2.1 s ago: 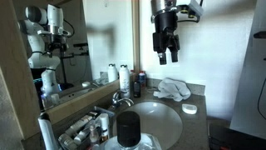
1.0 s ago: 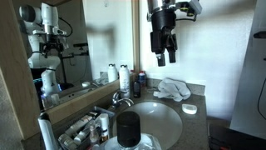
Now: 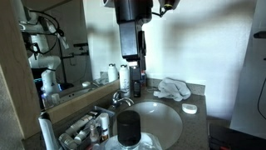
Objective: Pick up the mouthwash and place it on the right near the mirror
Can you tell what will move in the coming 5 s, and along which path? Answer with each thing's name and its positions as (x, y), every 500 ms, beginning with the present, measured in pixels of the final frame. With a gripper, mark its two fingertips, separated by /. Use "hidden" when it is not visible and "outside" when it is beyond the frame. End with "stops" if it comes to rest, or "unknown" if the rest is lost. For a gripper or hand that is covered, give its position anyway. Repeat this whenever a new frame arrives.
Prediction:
clear mouthwash bottle with black cap: (130, 145) (130, 145) (130, 145) (130, 145) (130, 145) (130, 145) (130, 145) (130, 145) (129, 145) (127, 144) (123, 138)
gripper: (142, 70)/(137, 78) (128, 79)/(129, 89) (124, 88)/(130, 102) (128, 104)/(141, 129) (133, 115)/(147, 145) (125, 120)/outside (126, 120)/(132, 148) (126, 124)/outside (125, 133)/outside (124, 133)/(127, 148) (118, 124)/(118, 139)

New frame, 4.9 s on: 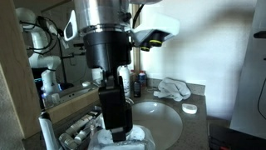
clear mouthwash bottle with black cap: (122, 140) (125, 131) (134, 112) (140, 94) (147, 81) (153, 72) (156, 71) stops
gripper: (118, 126)/(119, 141) (122, 108)/(121, 117) (132, 78)/(130, 81) (141, 64)/(138, 64) (147, 57)/(144, 56) (155, 52)/(151, 51) (157, 54)/(153, 54) (156, 54)/(152, 54) (154, 53)/(150, 53) (154, 54)/(150, 55) (157, 55)/(152, 55)

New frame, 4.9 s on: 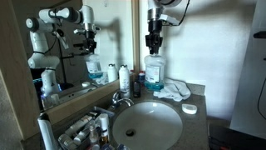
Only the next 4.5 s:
clear mouthwash bottle with black cap: (155, 71) (156, 71) (154, 72) (150, 72) (147, 73) (144, 75) (142, 76) (141, 78) stops
gripper: (156, 55)/(151, 55) (158, 56)/(154, 56) (155, 57)/(151, 57) (151, 59)/(147, 59) (147, 61)/(144, 61) (144, 63)/(141, 64) (143, 65)/(139, 66) (141, 67)/(138, 67) (142, 64)/(135, 65) (143, 62)/(135, 63)

